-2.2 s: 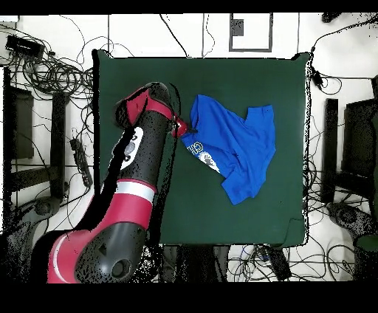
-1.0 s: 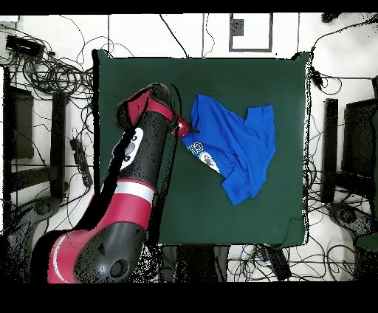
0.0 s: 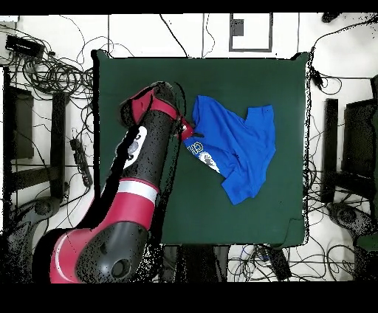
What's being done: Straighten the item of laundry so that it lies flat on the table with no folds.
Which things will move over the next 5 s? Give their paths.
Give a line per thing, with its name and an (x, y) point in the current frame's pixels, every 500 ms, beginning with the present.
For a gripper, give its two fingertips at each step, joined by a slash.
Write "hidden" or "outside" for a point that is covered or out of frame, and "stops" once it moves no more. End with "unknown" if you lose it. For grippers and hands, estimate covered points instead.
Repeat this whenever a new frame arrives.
gripper: (198, 126)/(203, 134) (201, 126)/(206, 134) (202, 124)/(207, 131) (203, 122)/(209, 130) (204, 124)/(210, 132) (208, 129)/(213, 137) (208, 133)/(213, 140) (207, 135)/(210, 144) (199, 143)/(202, 152) (195, 145)/(198, 153) (194, 143)/(198, 151)

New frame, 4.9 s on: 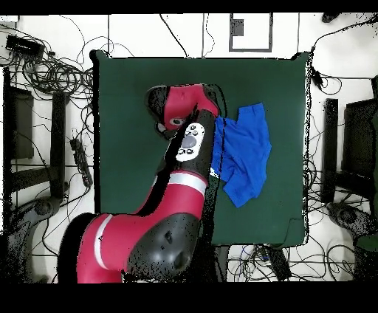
gripper: (194, 144)/(198, 152) (193, 143)/(197, 150) (194, 142)/(197, 150) (195, 141)/(198, 149) (193, 142)/(195, 150) (191, 142)/(192, 150) (186, 142)/(186, 150) (172, 140)/(173, 149) (160, 144)/(160, 154) (162, 152)/(161, 163) (172, 149)/(173, 159)

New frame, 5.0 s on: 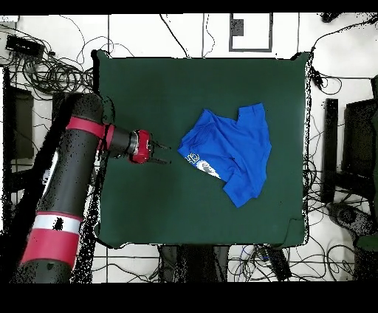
gripper: (170, 149)/(170, 159) (181, 154)/(181, 164) (186, 160)/(185, 169) (185, 159)/(185, 168) (184, 150)/(184, 160) (178, 139)/(178, 149) (170, 135)/(171, 144) (169, 135)/(170, 144) (170, 139)/(171, 148) (170, 141)/(170, 151) (175, 144)/(175, 153)

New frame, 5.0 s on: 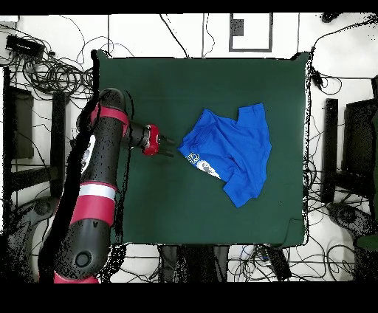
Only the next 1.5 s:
gripper: (175, 144)/(175, 153) (183, 147)/(182, 157) (187, 149)/(186, 159) (189, 150)/(189, 159)

